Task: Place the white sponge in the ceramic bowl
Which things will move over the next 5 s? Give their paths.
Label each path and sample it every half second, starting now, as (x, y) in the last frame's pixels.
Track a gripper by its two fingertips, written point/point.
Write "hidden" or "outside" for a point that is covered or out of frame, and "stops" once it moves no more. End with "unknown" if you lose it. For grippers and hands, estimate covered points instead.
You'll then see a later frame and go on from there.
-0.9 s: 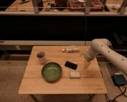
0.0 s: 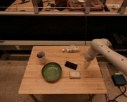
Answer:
white sponge: (75, 75) (75, 75) (75, 75) (75, 75) (75, 75) (75, 75) (75, 75) (75, 75) (72, 68) (58, 68) (50, 70)
robot's right gripper: (83, 67)/(80, 55) (83, 67)/(80, 55) (83, 67)/(80, 55) (83, 71)/(80, 59) (82, 77)/(79, 65) (80, 79)/(77, 67) (78, 78)/(76, 69) (77, 76)/(76, 71) (75, 70)/(74, 64) (62, 69)/(60, 63) (54, 71)/(52, 66)

